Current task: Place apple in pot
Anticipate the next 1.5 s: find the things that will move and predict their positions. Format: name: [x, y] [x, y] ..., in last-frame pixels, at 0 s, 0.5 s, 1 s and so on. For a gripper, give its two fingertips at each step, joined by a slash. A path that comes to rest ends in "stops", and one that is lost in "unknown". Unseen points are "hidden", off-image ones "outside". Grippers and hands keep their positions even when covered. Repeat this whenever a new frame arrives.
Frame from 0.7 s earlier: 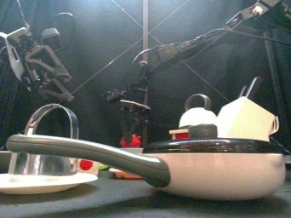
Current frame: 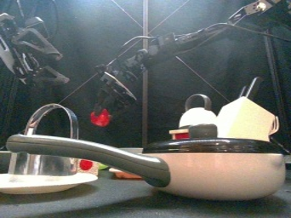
red apple: [100, 118] [90, 122] hidden hidden
right gripper: [96, 115]/[106, 118] [85, 121]/[98, 126] [87, 130]/[100, 134] [89, 137]/[103, 139]

